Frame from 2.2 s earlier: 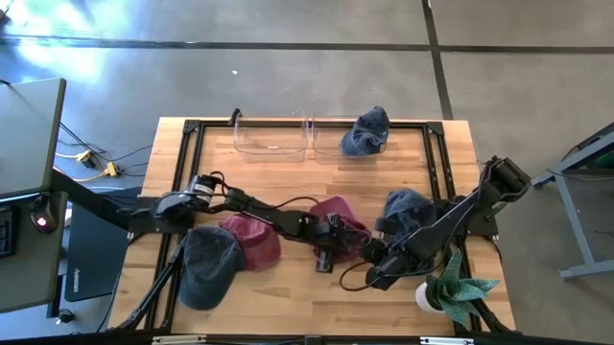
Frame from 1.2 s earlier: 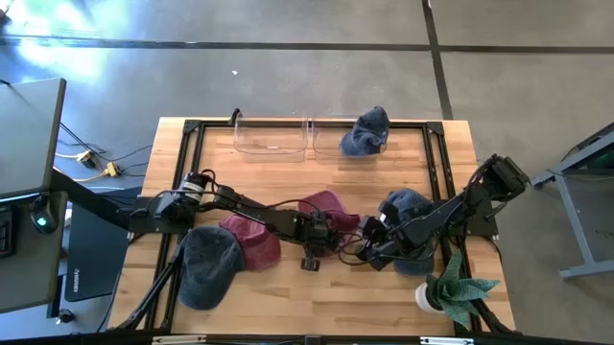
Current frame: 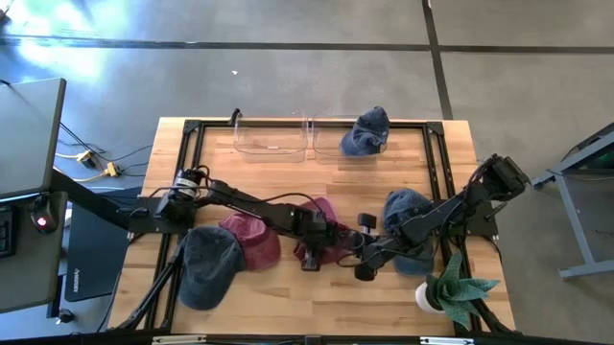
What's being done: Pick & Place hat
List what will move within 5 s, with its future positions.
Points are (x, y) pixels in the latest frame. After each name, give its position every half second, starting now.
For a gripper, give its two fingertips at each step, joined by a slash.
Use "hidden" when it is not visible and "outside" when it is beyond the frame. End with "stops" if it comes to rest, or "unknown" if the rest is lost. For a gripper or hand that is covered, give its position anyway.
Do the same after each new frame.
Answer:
robot's left gripper: (325, 243)/(324, 252) (319, 230)/(320, 241) (314, 243)/(314, 246) (315, 251)/(314, 254) (315, 255)/(303, 265) (314, 257)/(313, 257) (318, 258)/(317, 258) (315, 260)/(314, 260) (309, 266)/(309, 266) (311, 266)/(311, 266) (304, 254)/(298, 264)
robot's right gripper: (344, 249)/(344, 249) (336, 254)/(336, 254) (345, 254)/(345, 254) (346, 255)/(346, 255) (344, 255)/(344, 255) (337, 255)/(337, 255) (334, 262)/(334, 262) (337, 249)/(337, 249) (348, 225)/(348, 225) (335, 249)/(335, 249) (331, 249)/(331, 249)

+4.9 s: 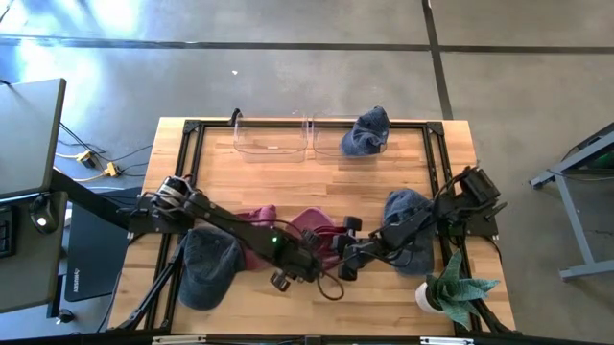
maroon baseball cap: (315, 239) (318, 240) (339, 229) (331, 234) (324, 239) (319, 243) (320, 243) (329, 236) (337, 230) stops
maroon baseball cap: (250, 239) (250, 239) (251, 221) stops
robot's left gripper: (309, 257)/(302, 266) (288, 233)/(285, 242) (311, 213)/(311, 219) (310, 215)/(310, 222) (309, 214)/(308, 221) (299, 211)/(299, 218) (282, 224)/(282, 232) (311, 213)/(312, 220) (306, 222)/(305, 230) (300, 222)/(300, 229) (307, 247)/(306, 255)
robot's right gripper: (331, 249)/(331, 249) (333, 244)/(333, 244) (331, 259)/(331, 259) (344, 232)/(344, 232) (342, 246)/(342, 246) (330, 249)/(330, 249) (343, 217)/(345, 210) (350, 250)/(351, 244) (354, 242)/(355, 235) (328, 272)/(325, 264) (363, 263)/(355, 250)

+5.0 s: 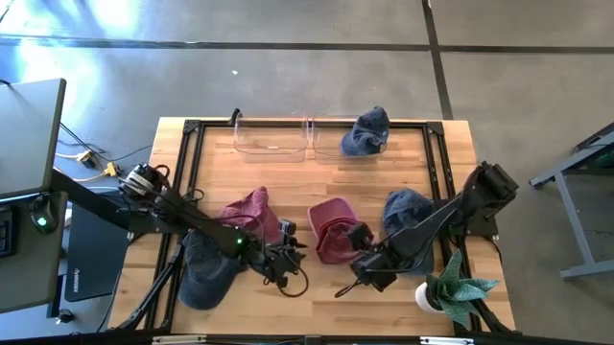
maroon baseball cap: (339, 231) (338, 228) (313, 220) (310, 169) (307, 118) (303, 123) (300, 126) (298, 127) (296, 127) stops
robot's left gripper: (307, 247)/(306, 255) (299, 243)/(298, 251) (277, 240)/(277, 248) (268, 238)/(269, 246) (267, 235)/(268, 243) (267, 235)/(268, 243) (267, 235)/(268, 243) (267, 235)/(268, 243) (267, 236)/(268, 244) (267, 238)/(268, 247) (276, 231)/(277, 239)
robot's right gripper: (363, 263)/(355, 250) (350, 255)/(348, 251) (324, 223)/(324, 220) (306, 120)/(307, 119) (301, 103)/(302, 103) (301, 108)/(301, 107) (300, 111)/(301, 110) (298, 115)/(301, 111) (302, 128)/(307, 118) (333, 224)/(333, 215) (373, 242)/(373, 236)

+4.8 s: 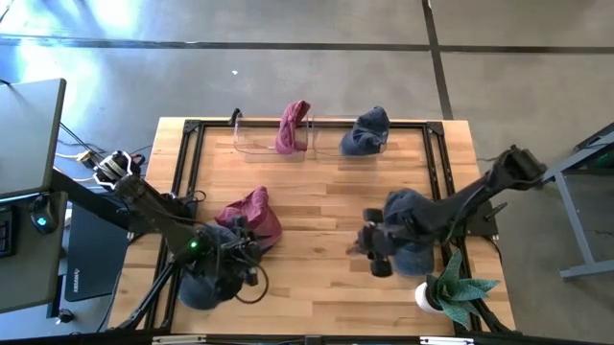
blue denim baseball cap: (410, 231) (410, 231) (408, 230) (395, 215) (349, 163) (343, 166) (338, 168) (343, 208) (347, 229) (351, 242) (359, 241)
robot's left gripper: (272, 236)/(273, 245) (277, 232)/(278, 240) (278, 235)/(279, 242) (279, 234)/(279, 242) (279, 232)/(279, 240) (279, 232)/(280, 240) (283, 232)/(283, 240) (283, 235)/(283, 243) (284, 236)/(284, 244) (295, 249)/(295, 257) (326, 253)/(324, 261)
robot's right gripper: (357, 252)/(356, 245) (404, 214)/(406, 206) (417, 215)/(417, 201) (405, 206)/(405, 204) (365, 187)/(365, 185) (354, 250)/(353, 248) (352, 186)/(352, 183) (356, 230)/(356, 228) (361, 261)/(362, 254) (373, 277)/(370, 265) (382, 230)/(388, 222)

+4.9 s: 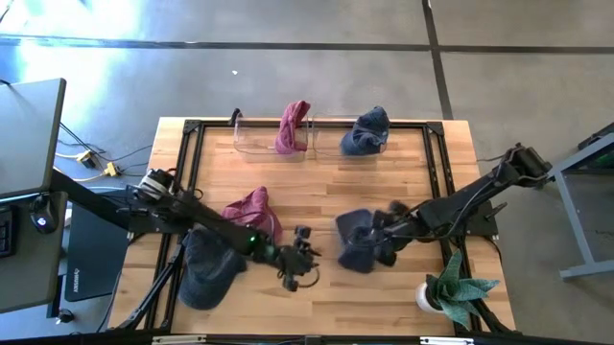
blue denim baseball cap: (358, 241) (364, 241) (363, 249) (383, 249) (372, 255) (384, 249) (385, 244) (389, 244) (389, 246) (375, 248) (371, 247)
robot's left gripper: (321, 257)/(319, 264) (344, 236)/(342, 244) (351, 244)/(348, 251) (343, 235)/(340, 242) (357, 251)/(354, 259) (348, 231)/(346, 238) (368, 256)/(365, 264) (352, 219)/(352, 226) (345, 235)/(344, 242) (352, 246)/(351, 254) (359, 241)/(358, 248)
robot's right gripper: (374, 241)/(378, 231) (378, 240)/(381, 233) (374, 250)/(376, 243) (383, 259)/(385, 251) (385, 266)/(387, 258) (398, 256)/(400, 248) (384, 261)/(386, 252) (392, 267)/(393, 259) (382, 256)/(385, 248) (363, 248)/(363, 244) (368, 249)/(368, 249)

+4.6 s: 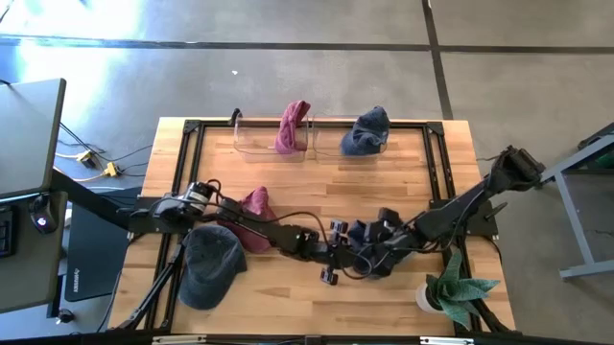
blue denim baseball cap: (372, 248) (371, 247) (369, 245) (359, 244) (351, 226) (349, 219) (347, 217) (342, 209) (343, 169) (348, 126) (346, 127)
robot's left gripper: (353, 248)/(352, 255) (358, 237)/(357, 245) (346, 231)/(346, 238) (338, 249)/(337, 257) (331, 237)/(331, 245) (325, 230)/(325, 238) (300, 235)/(300, 242) (290, 242)/(291, 249) stops
robot's right gripper: (365, 244)/(366, 241) (368, 253)/(368, 253) (368, 246)/(368, 246) (353, 255)/(353, 255) (382, 244)/(382, 244) (368, 255)/(368, 254) (358, 249)/(356, 239) (351, 233)/(351, 231) (355, 161)/(355, 160) (353, 116)/(353, 115) (355, 114)/(355, 114)

